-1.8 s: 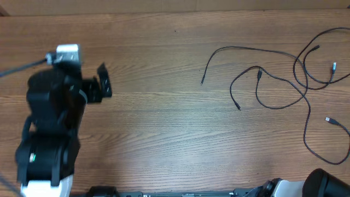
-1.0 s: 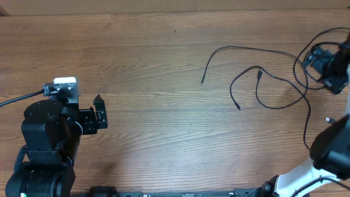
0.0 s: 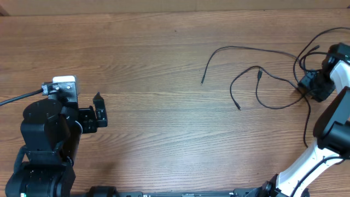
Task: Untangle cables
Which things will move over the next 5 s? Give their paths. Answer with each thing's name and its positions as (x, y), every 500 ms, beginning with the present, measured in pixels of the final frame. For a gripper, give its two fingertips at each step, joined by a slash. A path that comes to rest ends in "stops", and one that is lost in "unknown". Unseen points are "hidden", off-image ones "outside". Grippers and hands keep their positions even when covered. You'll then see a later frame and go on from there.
thin black USB cable: (260, 76) (259, 74) (260, 52) (251, 32) (232, 37) stops
black cable with silver plug: (296, 114) (296, 114) (296, 114) (296, 114) (296, 114) (296, 114) (296, 114) (296, 114) (306, 120) (335, 131) hidden
robot's left gripper: (59, 98)/(98, 95) (57, 92)/(97, 88) (57, 92)/(97, 88) (57, 92)/(97, 88) (57, 92)/(97, 88) (55, 87)/(95, 83) (55, 87)/(95, 83) (57, 86)/(97, 83) stops
robot's right gripper: (301, 89)/(311, 97) (302, 90)/(302, 90) (317, 20)/(317, 20) outside (227, 23)/(230, 28) (278, 19)/(288, 43) (225, 67)/(237, 85) (237, 72)/(241, 79) (264, 89)/(264, 89) (331, 93)/(331, 93) outside

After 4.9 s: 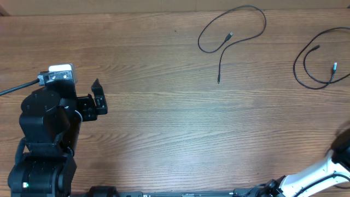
black cable with silver plug: hidden hidden hidden hidden hidden (338, 144) (330, 130) (329, 126) stops
robot's right gripper: outside outside outside outside (341, 166)/(341, 166) (341, 155)/(341, 155) (326, 113)/(326, 113) outside (312, 35)/(326, 62) (281, 55)/(304, 80) (300, 70)/(324, 99)

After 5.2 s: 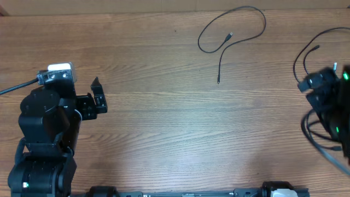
robot's left gripper: (57, 84)/(97, 80) (58, 88)/(98, 84) (60, 93)/(99, 90) (61, 94)/(99, 91) (62, 100)/(100, 97) (62, 100)/(100, 97) (62, 100)/(100, 97) (62, 100)/(100, 97) (60, 108)/(99, 104) (67, 117)/(102, 111) (70, 122)/(104, 116)
robot's right gripper: (309, 79)/(332, 111) (312, 102)/(331, 135) (308, 106)/(327, 139) (298, 110)/(317, 142) (297, 109)/(316, 142) (297, 109)/(315, 142) (313, 99)/(328, 132) outside (333, 76)/outside (283, 93)/(311, 99) (272, 103)/(299, 109)

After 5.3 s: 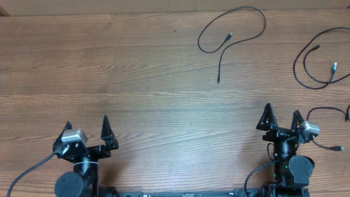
robot's left gripper: (72, 123)/(105, 117) (75, 121)/(107, 115) (81, 116)/(110, 110) (85, 117)/(113, 111) (89, 117)/(118, 113) stops
robot's right gripper: (268, 106)/(295, 111) (268, 106)/(294, 112) (268, 106)/(294, 112) (263, 108)/(290, 111) stops

